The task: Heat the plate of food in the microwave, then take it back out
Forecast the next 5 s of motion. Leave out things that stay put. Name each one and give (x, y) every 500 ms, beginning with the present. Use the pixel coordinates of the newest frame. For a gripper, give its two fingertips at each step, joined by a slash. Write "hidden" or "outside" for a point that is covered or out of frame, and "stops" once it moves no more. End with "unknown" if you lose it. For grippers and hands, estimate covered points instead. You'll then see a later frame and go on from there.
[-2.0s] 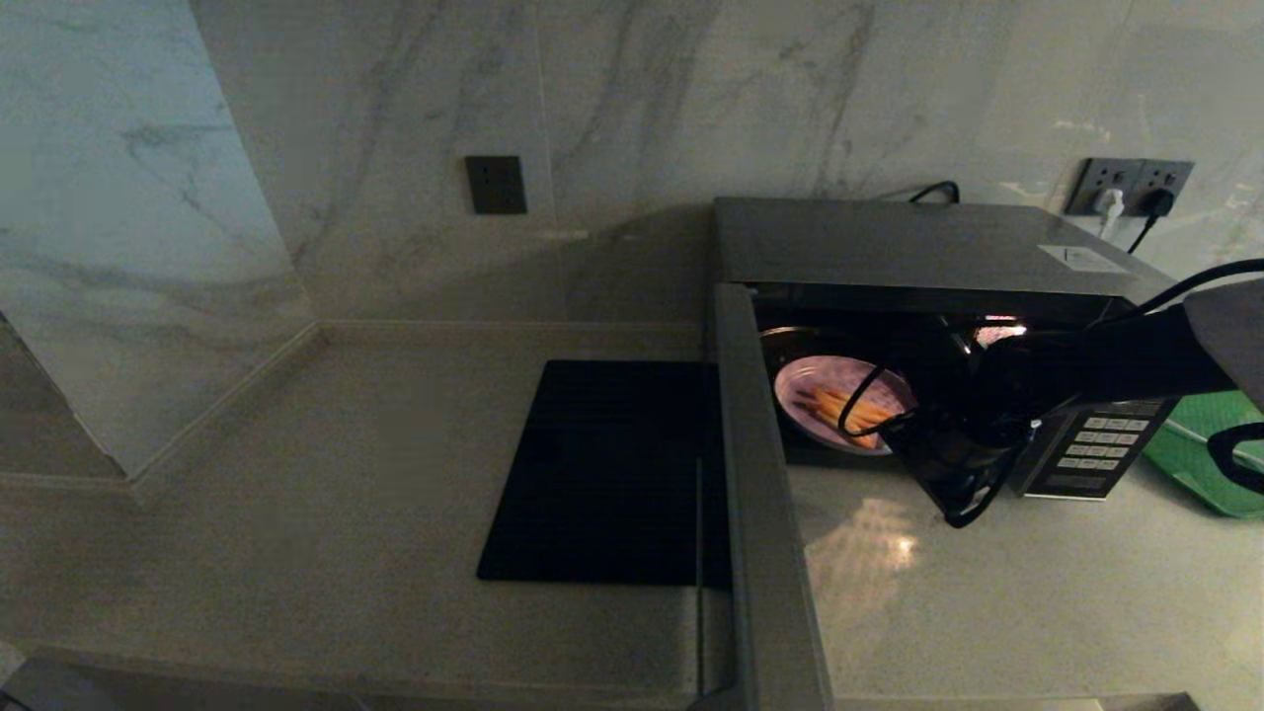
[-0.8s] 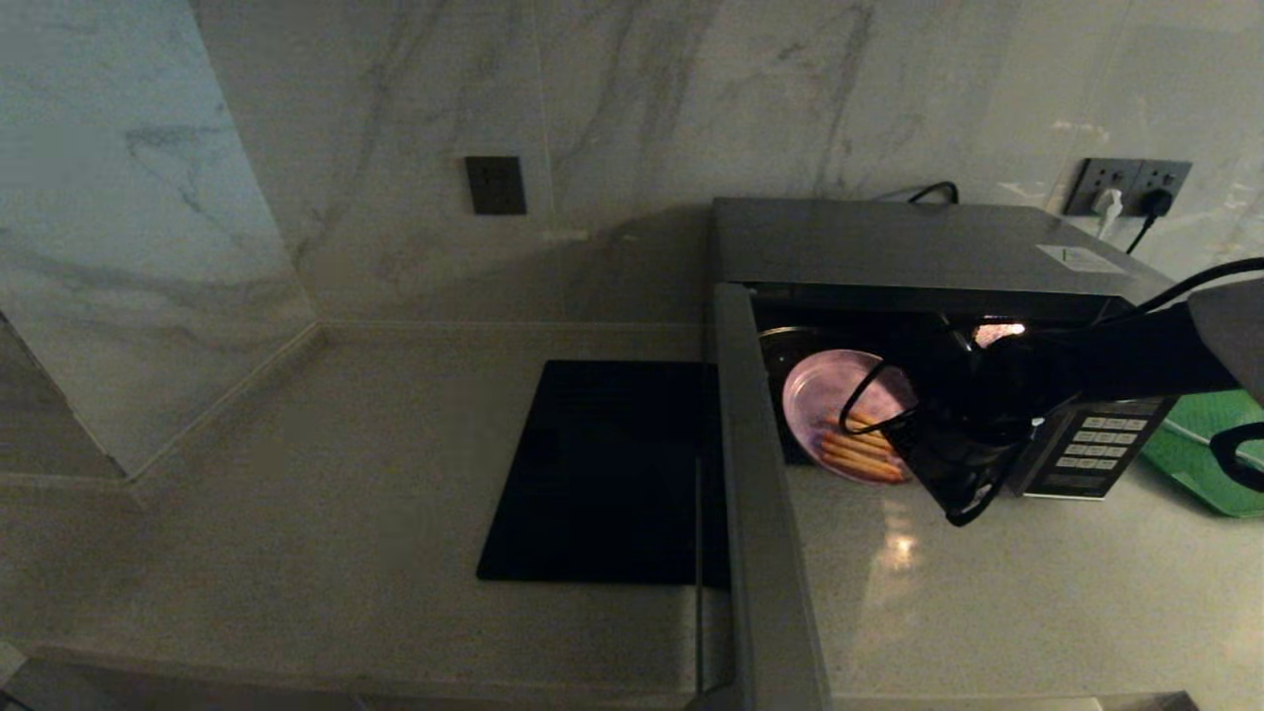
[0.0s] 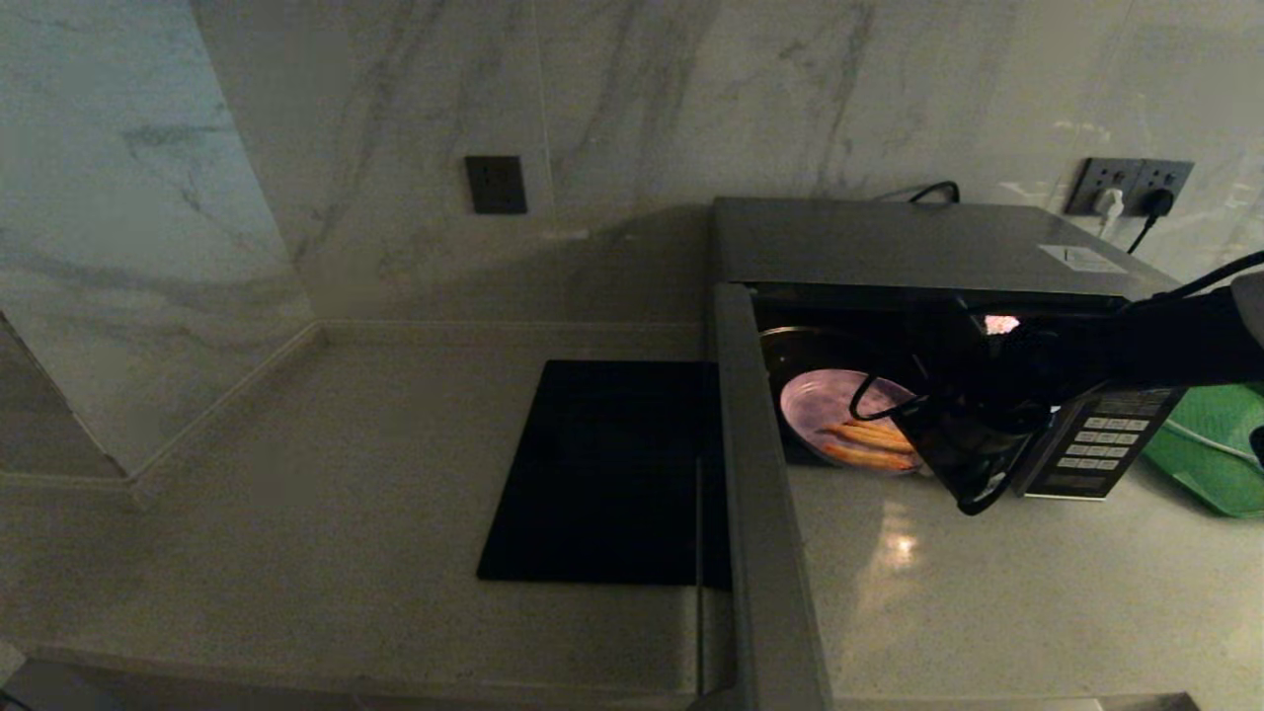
purple plate with food sticks: (857, 421) (860, 421) (861, 419) (897, 444) (957, 487) (1029, 523) (1144, 539) (1225, 556) (1250, 572) (1254, 595) (1255, 603)
robot's right gripper: (901, 470)/(903, 472) (909, 457)/(910, 459) (911, 450)/(912, 452) (931, 496)/(933, 498) (999, 545)/(1002, 547) (1117, 586)/(1120, 589) (1253, 606)/(1255, 609) outside outside outside outside

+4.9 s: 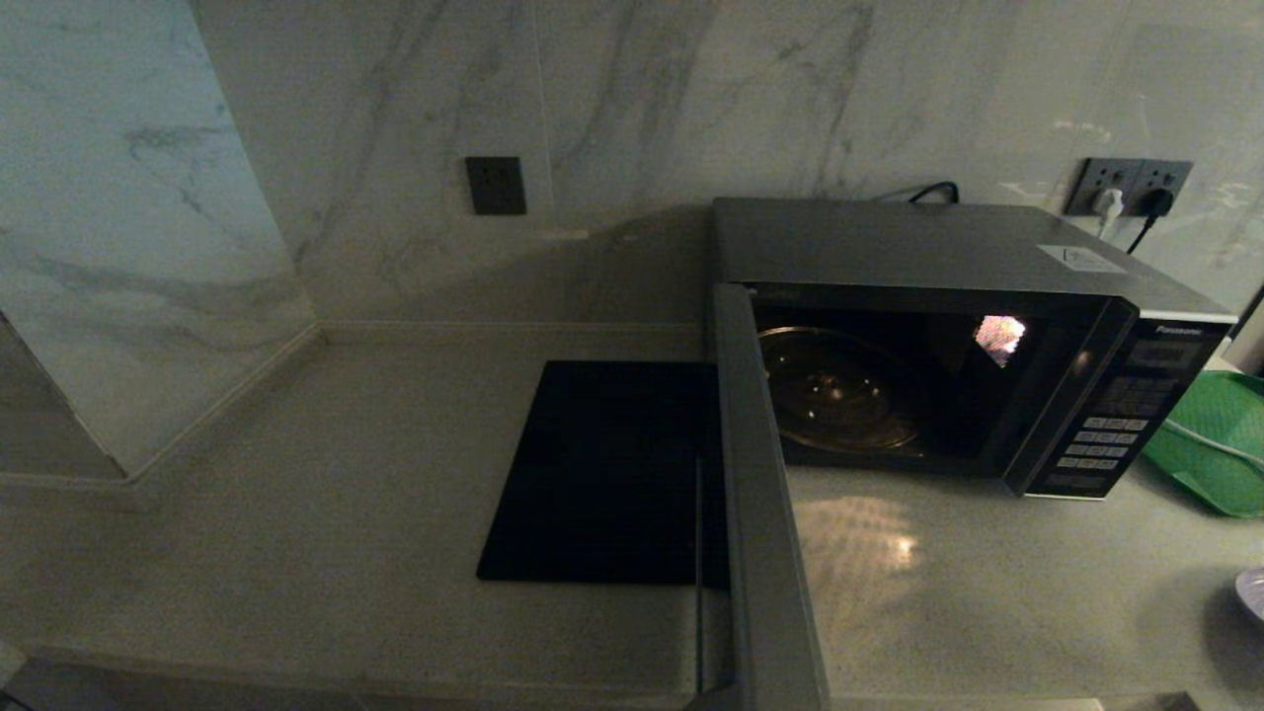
robot's right gripper: outside outside outside outside outside outside outside outside outside (702, 134)/(708, 135) (681, 293)/(685, 293)

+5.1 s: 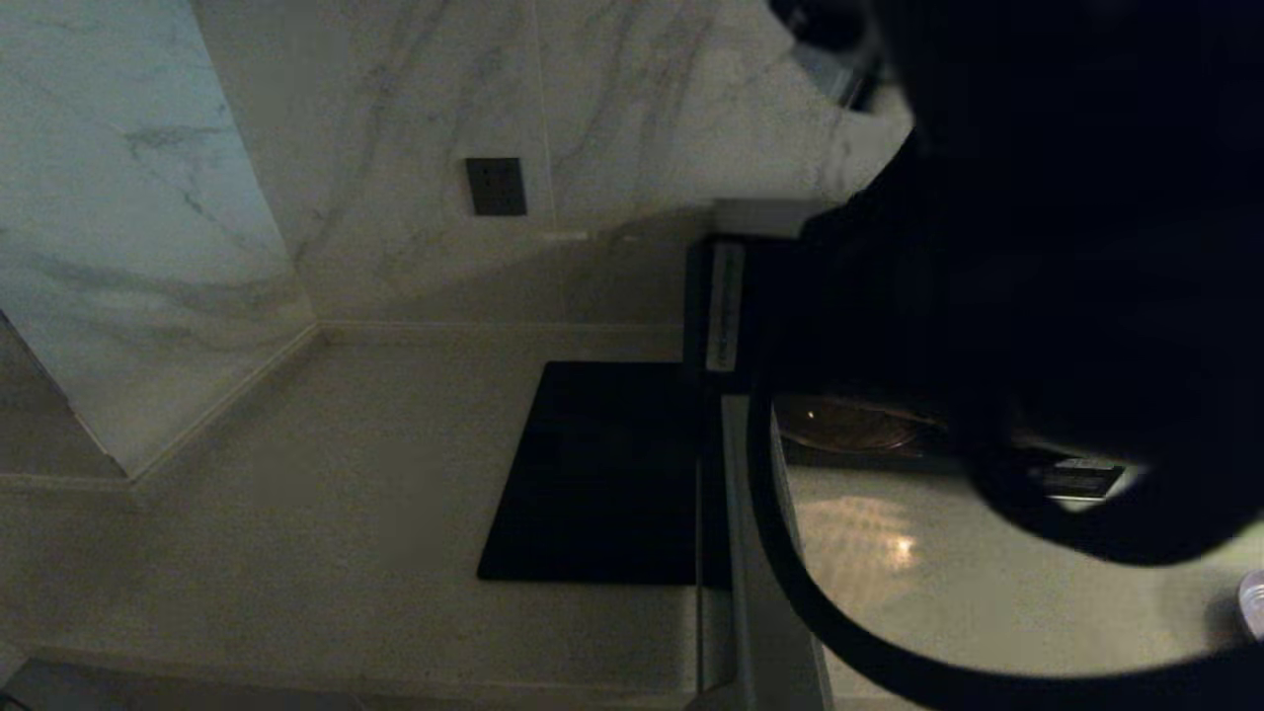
black and silver microwave door: (758, 533) (758, 533) (758, 533) (767, 534) (813, 537) (864, 537) (934, 497) (940, 432) (925, 403) stops
robot's right gripper: (698, 331)/(702, 331) (701, 398)/(705, 397) (681, 424)/(684, 423) (673, 443)/(677, 442) (714, 439)/(718, 439) (757, 430)/(761, 429) (888, 422)/(892, 422) (955, 393)/(958, 393) (1031, 364)/(1034, 365) (1036, 352)/(1039, 353) (1036, 342)/(1039, 343)

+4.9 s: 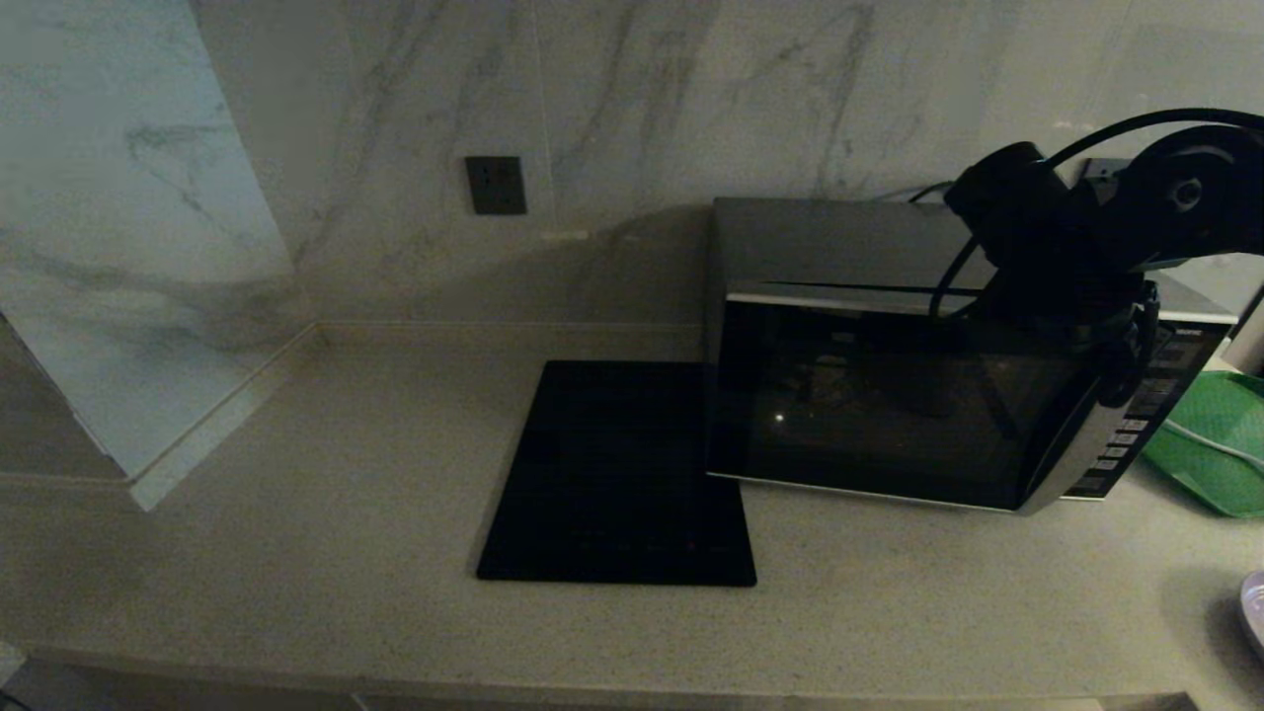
robot's right gripper: (1038, 343)/(1040, 345) (1020, 333)/(1022, 334) (1003, 334)/(1006, 336) (1014, 326)/(1017, 328) (1081, 327)/(1083, 328) outside outside outside outside outside outside

